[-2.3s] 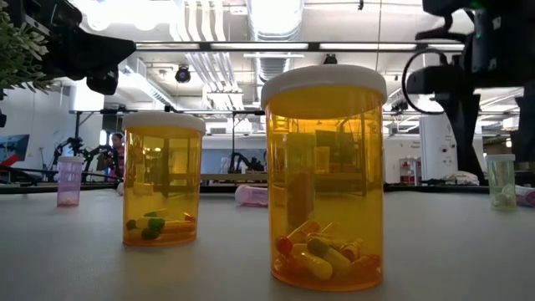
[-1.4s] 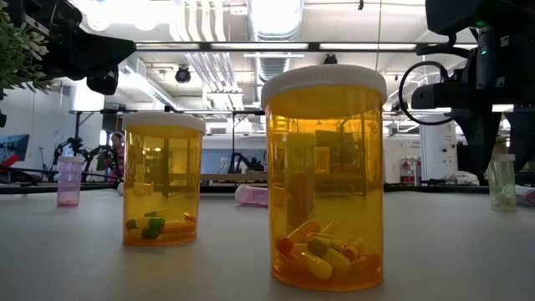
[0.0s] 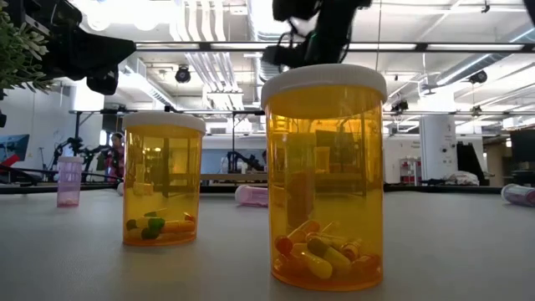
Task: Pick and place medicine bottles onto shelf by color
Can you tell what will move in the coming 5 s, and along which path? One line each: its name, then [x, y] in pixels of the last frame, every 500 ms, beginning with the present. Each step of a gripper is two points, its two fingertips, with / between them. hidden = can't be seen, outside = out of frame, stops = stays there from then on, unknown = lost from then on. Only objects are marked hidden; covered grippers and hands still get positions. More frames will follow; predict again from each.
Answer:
robot's right gripper: [296, 114]/[306, 117] [285, 135]/[293, 136] [289, 155]/[294, 155] [289, 158]/[294, 157] [285, 157]/[290, 157] [284, 157]/[289, 157] [285, 157]/[289, 157] [285, 157]/[289, 157] [284, 157]/[290, 157] [280, 153]/[289, 154] [278, 126]/[287, 127]

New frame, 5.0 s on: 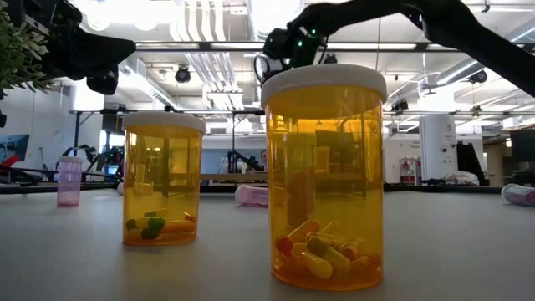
robot's left gripper: [133, 51]/[133, 51] [133, 50]/[133, 50] outside outside outside outside outside outside outside [184, 25]/[185, 4] [108, 77]/[117, 64]
robot's right gripper: [278, 126]/[287, 127] [281, 77]/[290, 82] [286, 37]/[295, 45] [293, 41]/[301, 48] [297, 41]/[305, 48] [305, 24]/[313, 33] [319, 4]/[327, 14] [330, 9]/[338, 17] outside/[343, 9] outside outside/[351, 3]

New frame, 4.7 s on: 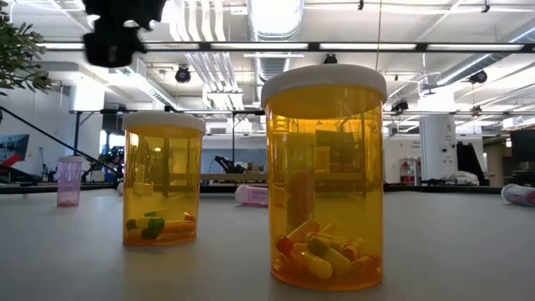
robot's left gripper: [146, 45]/[148, 26] [89, 98]/[100, 89] [81, 134]/[93, 131] [78, 135]/[90, 132] [73, 141]/[83, 139] [69, 150]/[80, 148] [72, 150]/[81, 150] [77, 151]/[86, 150] [67, 157]/[87, 155] [59, 167]/[78, 168] [67, 163]/[77, 163]
robot's right gripper: outside [361, 3]/[364, 12] [381, 17]/[383, 23] stops

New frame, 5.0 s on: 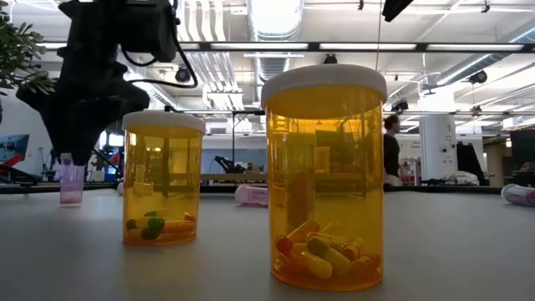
purple pill bottle: [72, 179] [123, 135] [194, 127] [224, 136] [215, 144] [215, 152] [213, 158] [216, 160] stops
robot's left gripper: [67, 163]/[77, 163] [120, 123]/[131, 119] [207, 108]/[217, 103] [220, 129]/[227, 127] [211, 139]/[216, 138] [217, 143]/[217, 144] [212, 152]/[212, 153] [218, 155]/[218, 156] stops
robot's right gripper: [383, 17]/[385, 23] [386, 15]/[387, 21] [388, 14]/[388, 20] [396, 25]/[395, 30] [381, 26]/[384, 32] [367, 20]/[373, 27] stops

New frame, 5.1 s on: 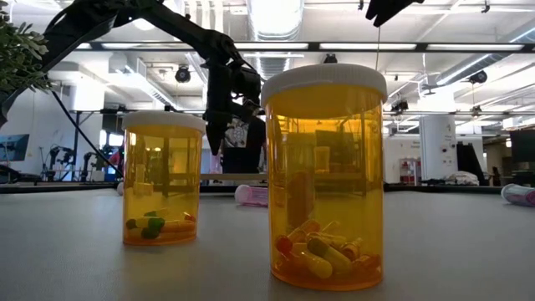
robot's left gripper: [215, 156]/[215, 157] [217, 156]/[217, 157] [217, 154]/[217, 155] [218, 148]/[219, 149] [238, 131]/[239, 132] [272, 117]/[276, 113] [286, 114]/[293, 108] [292, 113]/[295, 107] [296, 124]/[298, 117] [296, 119]/[299, 112] [300, 124]/[305, 116]
robot's right gripper: [367, 20]/[374, 28] [367, 20]/[374, 28] [368, 20]/[374, 28] [368, 20]/[374, 28] [372, 22]/[377, 29] [391, 31]/[394, 36] [400, 34]/[400, 37] [398, 33]/[399, 37] [397, 33]/[398, 37] [393, 32]/[395, 36] [390, 31]/[392, 35]

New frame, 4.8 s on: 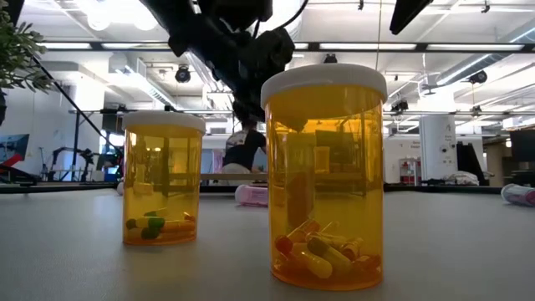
robot's left gripper: [301, 122]/[305, 116] [292, 140]/[299, 131] [286, 160]/[292, 158] [291, 169]/[298, 167] [293, 168]/[297, 167] [308, 146]/[313, 143] [304, 134]/[310, 131] [276, 143]/[281, 142] [259, 149]/[263, 149] [253, 152]/[257, 153] [253, 153]/[257, 153]

